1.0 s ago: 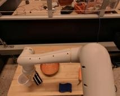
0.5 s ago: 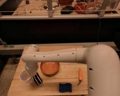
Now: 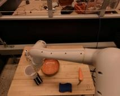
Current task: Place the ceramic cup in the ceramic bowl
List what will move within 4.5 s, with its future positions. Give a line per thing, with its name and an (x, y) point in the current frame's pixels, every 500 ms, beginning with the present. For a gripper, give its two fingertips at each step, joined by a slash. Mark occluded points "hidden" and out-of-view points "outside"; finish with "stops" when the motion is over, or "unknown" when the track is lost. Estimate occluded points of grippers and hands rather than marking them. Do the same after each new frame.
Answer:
white ceramic cup: (31, 72) (35, 69) (40, 67) (44, 64) (45, 64) (46, 63) (47, 63) stops
robot's right gripper: (38, 70)/(37, 71) (44, 67)/(43, 67) (49, 65)/(48, 65) (50, 64)/(49, 64) (52, 64)/(51, 64) (52, 63)/(51, 63) (53, 64)/(51, 63) (54, 64)/(51, 63) (55, 64)/(50, 63) (57, 64)/(49, 63)

